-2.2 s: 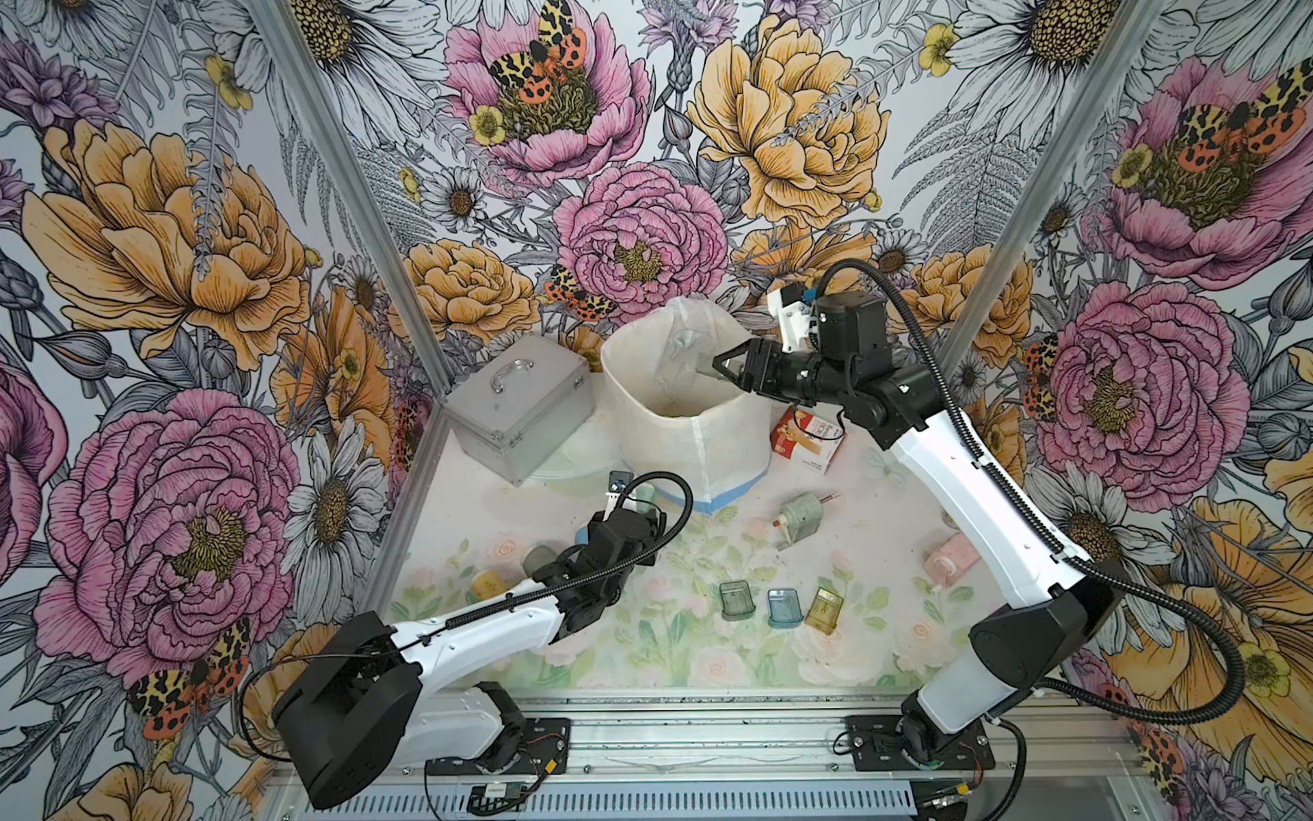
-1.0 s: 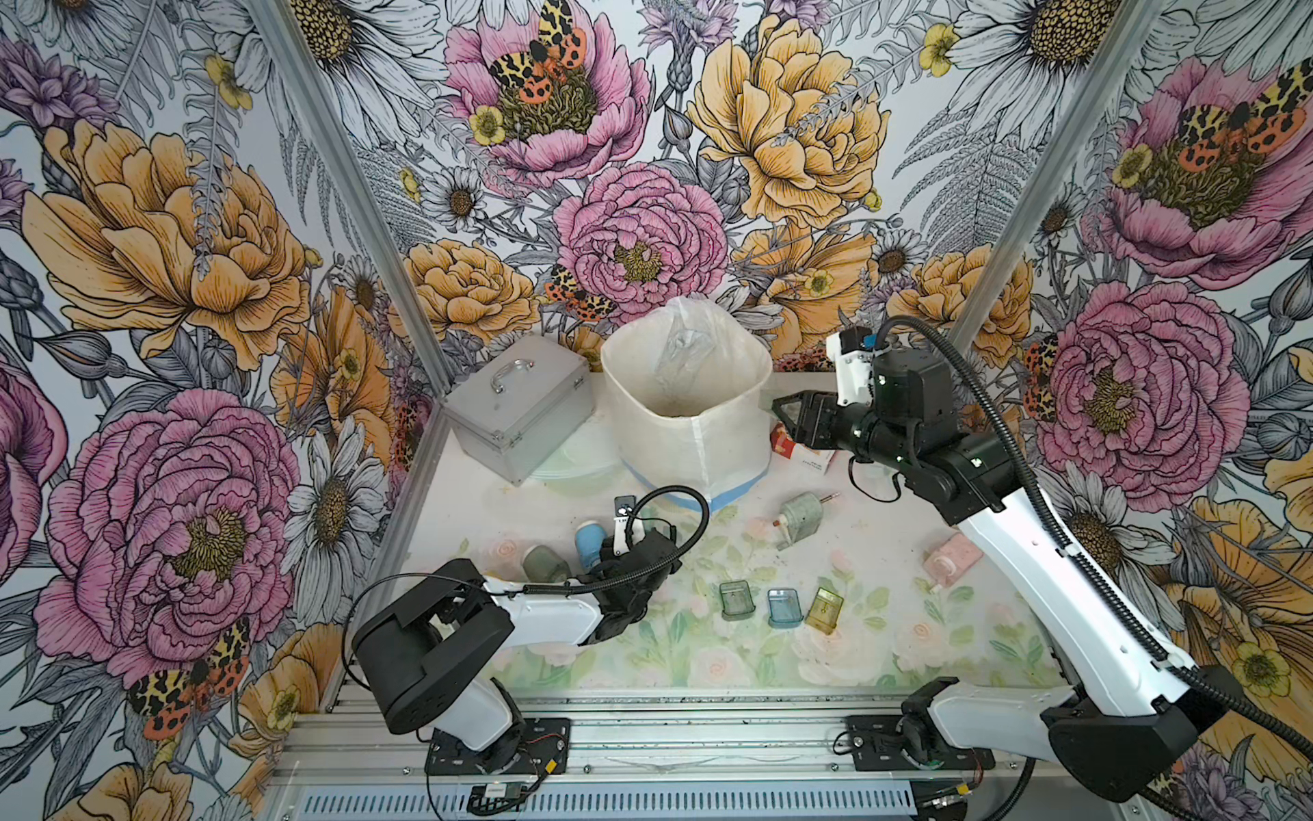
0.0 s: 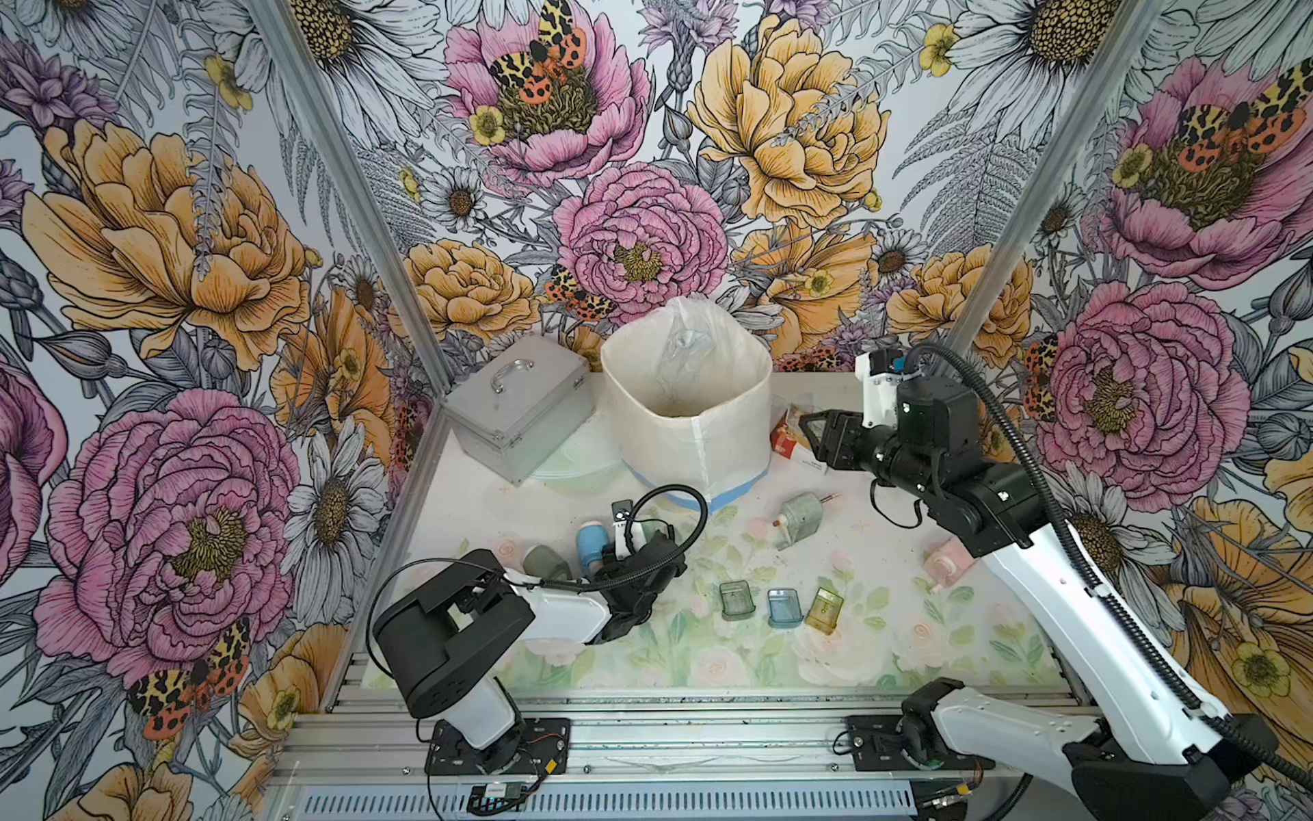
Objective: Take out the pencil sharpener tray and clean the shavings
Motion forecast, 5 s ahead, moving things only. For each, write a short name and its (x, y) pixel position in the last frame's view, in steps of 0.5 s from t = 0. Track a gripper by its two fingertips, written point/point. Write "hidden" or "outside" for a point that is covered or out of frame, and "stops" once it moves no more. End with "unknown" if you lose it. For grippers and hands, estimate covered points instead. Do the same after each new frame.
clear greenish tray: (798, 423) (810, 439) (819, 471) (828, 502) (837, 534) hidden hidden hidden hidden hidden hidden
robot's left gripper: (624, 540)/(658, 534) (633, 543)/(668, 539) (628, 535)/(664, 531) (634, 526)/(673, 525) (602, 513)/(654, 513) (555, 500)/(613, 494) (563, 501)/(617, 496) stops
robot's right gripper: (803, 419)/(832, 422) (809, 443)/(839, 447) (814, 471)/(844, 476) (828, 497)/(857, 505) (836, 533)/(865, 545) (845, 548)/(874, 562) (845, 579)/(875, 594) (854, 599)/(884, 616) (847, 612)/(878, 628) (828, 593)/(857, 609) (813, 588)/(843, 600)

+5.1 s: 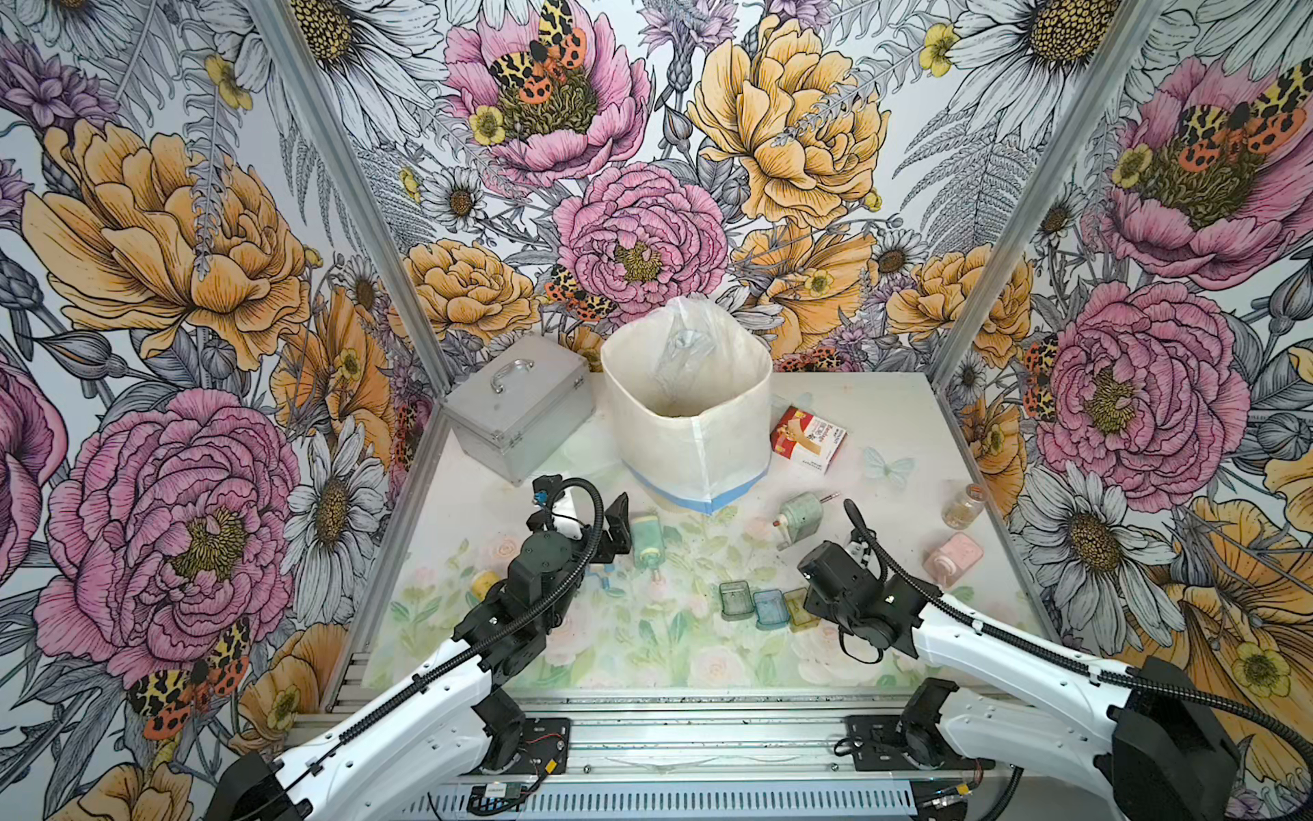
robot's left gripper: (571, 498)/(625, 496) (564, 497)/(617, 495) (562, 500)/(616, 498) (567, 501)/(622, 500) (630, 501)/(685, 520) (668, 500)/(720, 523) (720, 505)/(766, 536) (746, 499)/(789, 531) (764, 504)/(802, 535) (772, 498)/(808, 528) (781, 498)/(815, 528)
robot's right gripper: (813, 587)/(842, 599) (813, 591)/(843, 602) (815, 588)/(845, 597) (813, 599)/(849, 610) (815, 588)/(855, 604) (822, 571)/(868, 589) (836, 553)/(885, 573) (845, 533)/(894, 560) (860, 520)/(901, 553) (864, 518)/(901, 551) (870, 514)/(905, 548)

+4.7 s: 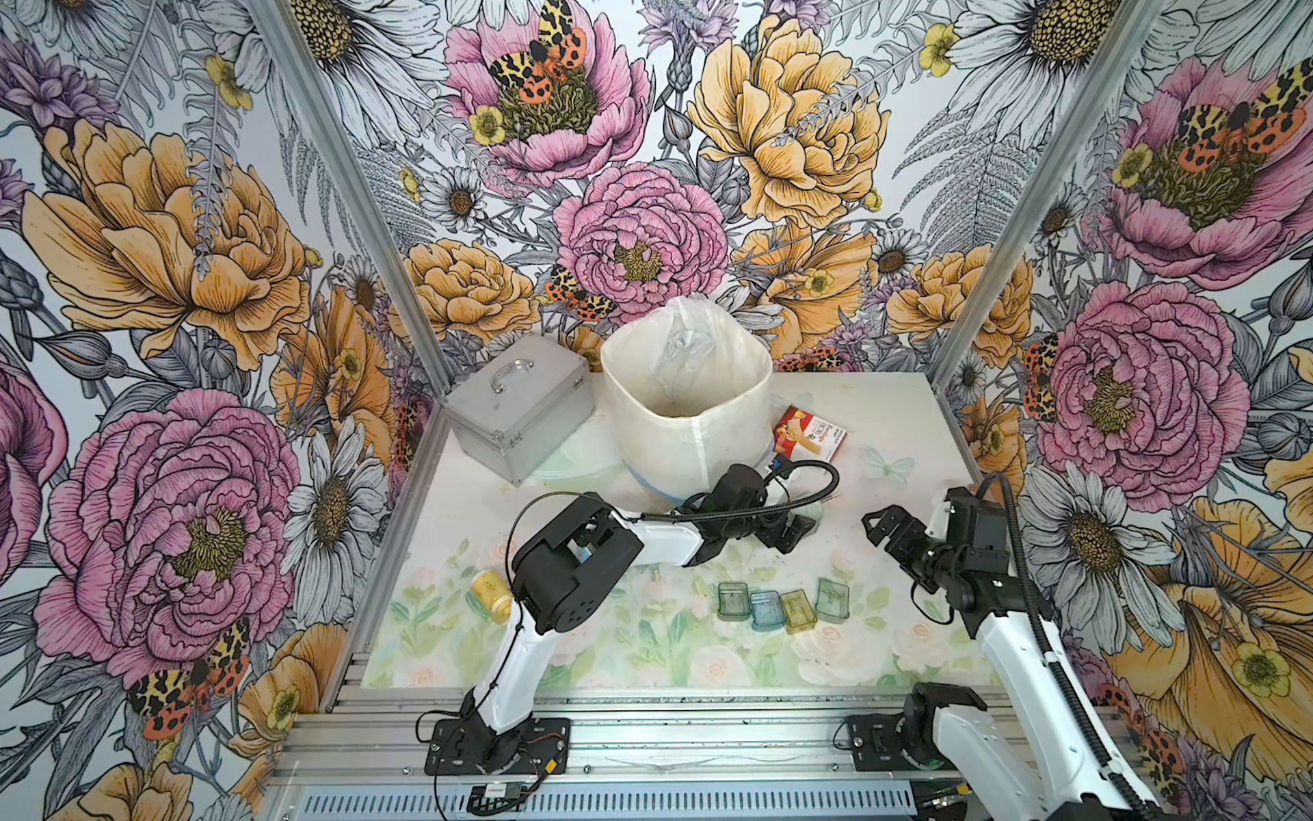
pale green pencil sharpener with crank: (800, 519) (800, 519) (800, 519) (800, 519) (802, 519) (804, 503) (763, 504) (722, 506) (696, 524) (694, 546) (692, 549)
clear smoky tray: hidden hidden hidden hidden hidden hidden hidden hidden (702, 549) (698, 575) (696, 581)
robot's left gripper: (778, 492)/(813, 523) (788, 498)/(818, 526) (796, 505)/(822, 530) (804, 513)/(822, 534) (806, 515)/(825, 539) (804, 504)/(824, 528) (776, 511)/(796, 541) (710, 510)/(732, 539) (703, 529)/(715, 559) (704, 551)/(707, 579) (704, 552)/(705, 581)
robot's right gripper: (866, 517)/(902, 551) (874, 507)/(907, 541) (885, 500)/(917, 535) (883, 497)/(914, 531) (882, 498)/(912, 532) (879, 498)/(906, 532) (873, 505)/(896, 538) (827, 505)/(856, 530) (782, 509)/(808, 508) (763, 546)/(778, 517) (746, 583)/(755, 540)

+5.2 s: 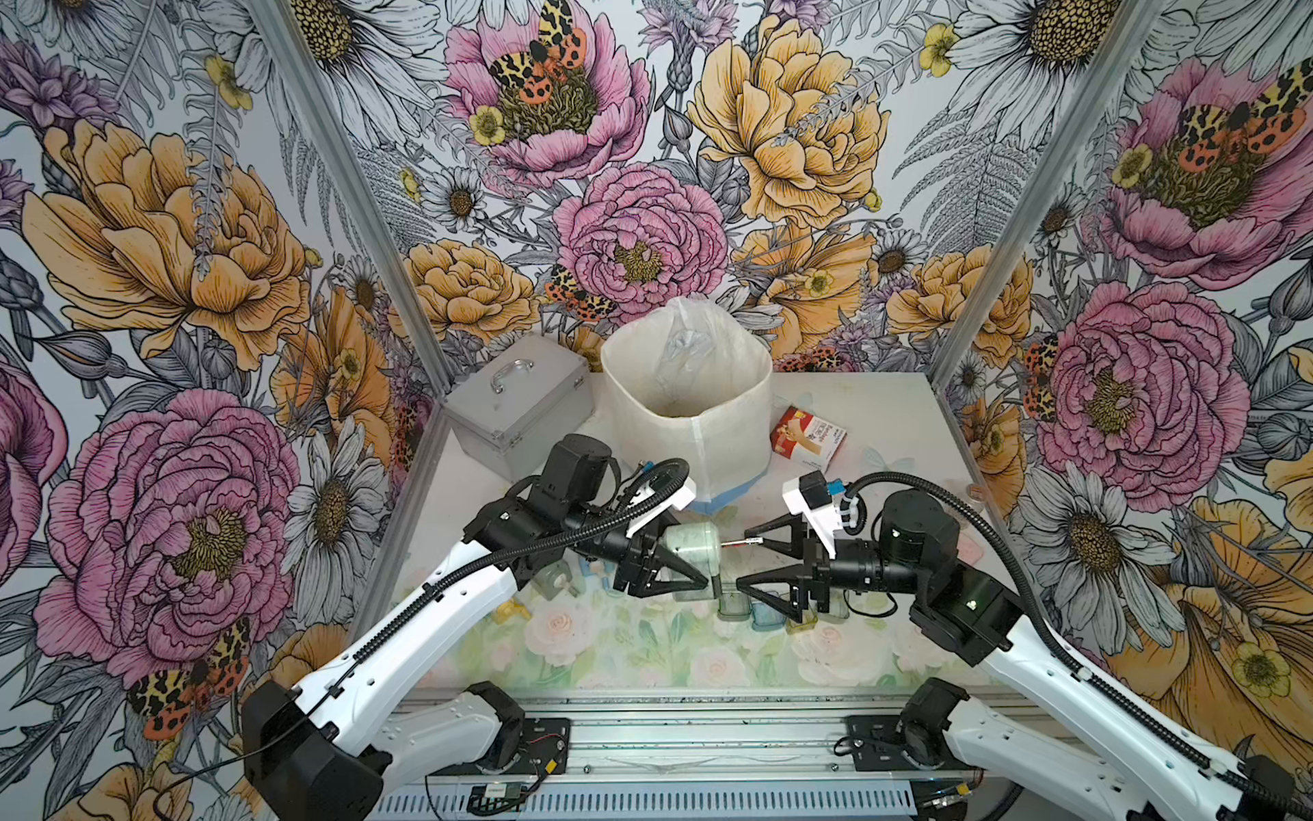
pale green pencil sharpener with crank: (691, 550) (691, 550) (689, 550) (685, 550) (682, 550) (681, 550) (681, 548) (668, 532) (652, 512) (636, 493) (585, 467)
clear smoky tray: (695, 583) (695, 583) (693, 583) (689, 583) (686, 583) (685, 583) (685, 583) (697, 569) (712, 551) (726, 534) (707, 495)
robot's left gripper: (704, 553)/(704, 583) (703, 554)/(703, 584) (701, 555)/(701, 583) (698, 554)/(697, 581) (697, 555)/(694, 584) (696, 554)/(693, 582) (696, 553)/(693, 582) (697, 549)/(695, 578) (682, 529)/(683, 559) (647, 489)/(659, 519) (595, 450)/(623, 470)
robot's right gripper: (737, 582)/(744, 538) (713, 581)/(720, 543) (700, 585)/(705, 555) (700, 584)/(705, 554) (711, 599)/(713, 564) (706, 597)/(709, 559) (702, 595)/(705, 562) (709, 583)/(713, 555) (732, 558)/(736, 532) (737, 545)/(743, 522) (717, 509)/(726, 490)

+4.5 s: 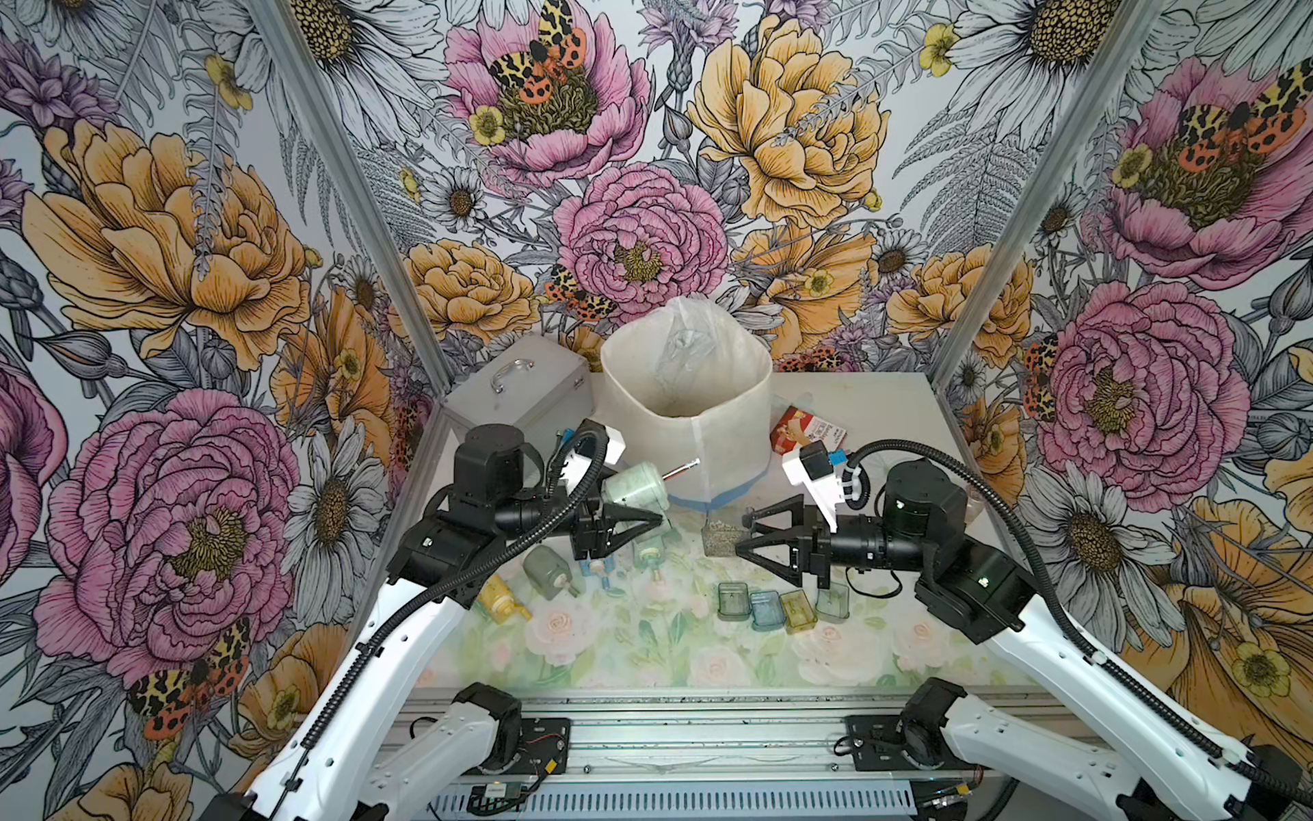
pale green pencil sharpener with crank: (636, 493) (585, 467) (533, 442) (523, 434) (525, 432) (525, 431) (528, 430) (531, 429) (545, 439) (554, 454) (560, 473)
clear smoky tray: (726, 534) (707, 495) (687, 457) (668, 417) (663, 393) (660, 378) (660, 367) (663, 357) (652, 353) (658, 353) (674, 355)
robot's left gripper: (647, 489)/(659, 519) (595, 450)/(623, 470) (527, 438)/(564, 442) (520, 436)/(556, 437) (521, 436)/(557, 437) (523, 437)/(558, 438) (527, 437)/(562, 439) (530, 438)/(565, 440) (553, 449)/(587, 454) (544, 475)/(578, 476) (557, 495)/(590, 496)
robot's right gripper: (737, 545)/(743, 522) (717, 509)/(726, 490) (697, 470)/(707, 454) (678, 421)/(689, 414) (668, 389)/(680, 395) (669, 378)/(680, 394) (668, 357)/(677, 381) (669, 344)/(675, 373) (656, 345)/(654, 377) (674, 316)/(655, 346) (677, 309)/(653, 336)

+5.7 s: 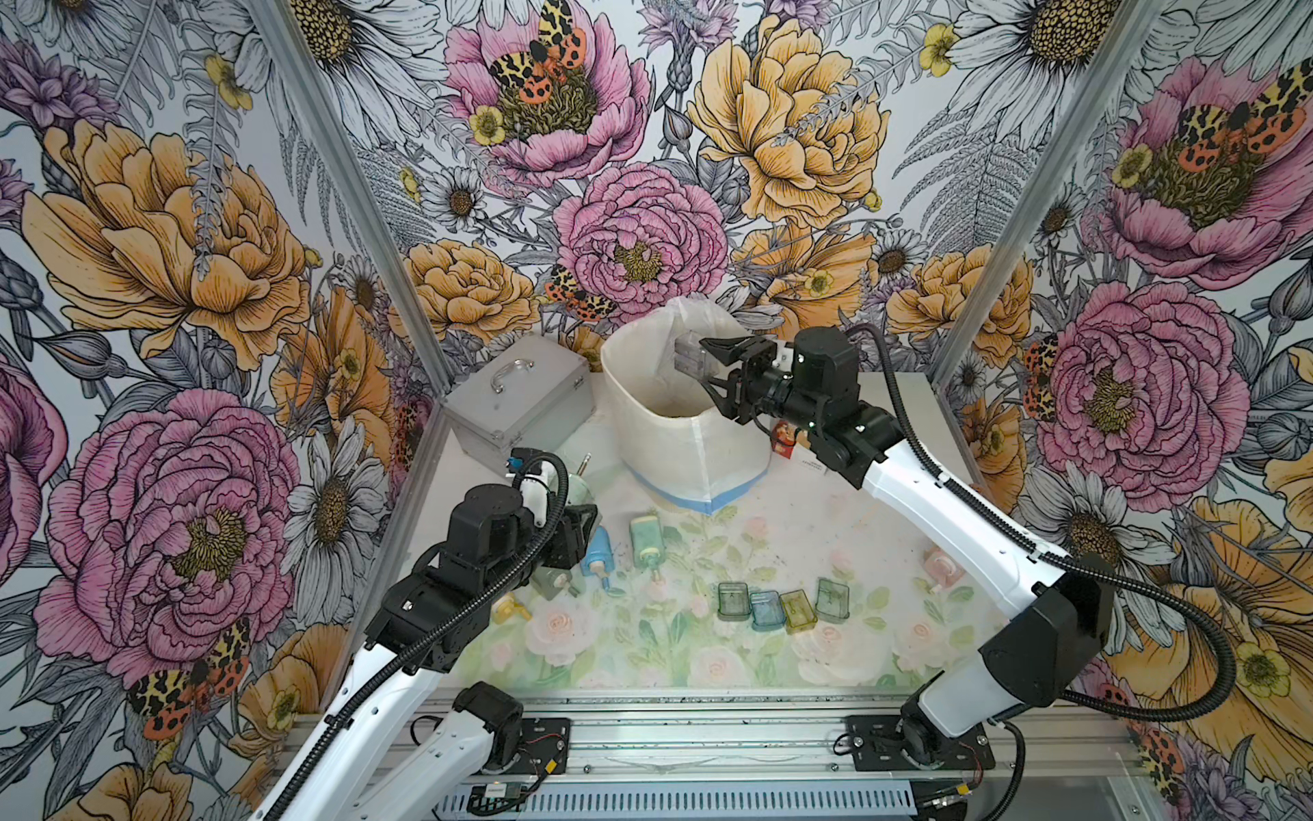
pale green pencil sharpener with crank: (568, 499) (592, 512) (615, 525) (638, 538) (654, 541) (673, 546) (692, 548) stops
clear smoky tray: (695, 359) (695, 364) (694, 369) (693, 374) (752, 401) (787, 443) (809, 470) (823, 502) (838, 533) (856, 560) hidden
robot's left gripper: (561, 508)/(595, 510) (572, 524)/(604, 529) (606, 533)/(637, 543) (634, 538)/(665, 550) (647, 528)/(679, 539) (659, 536)/(690, 547) (676, 537)/(707, 546) (679, 540)/(711, 546) stops
robot's right gripper: (701, 343)/(700, 376) (691, 360)/(697, 391) (685, 361)/(696, 383) (699, 374)/(717, 385) (755, 406)/(780, 411) (789, 448)/(817, 452) (812, 470)/(842, 475) (821, 499)/(852, 504) (837, 536)/(868, 545) (852, 560)/(884, 572) (856, 575)/(887, 589)

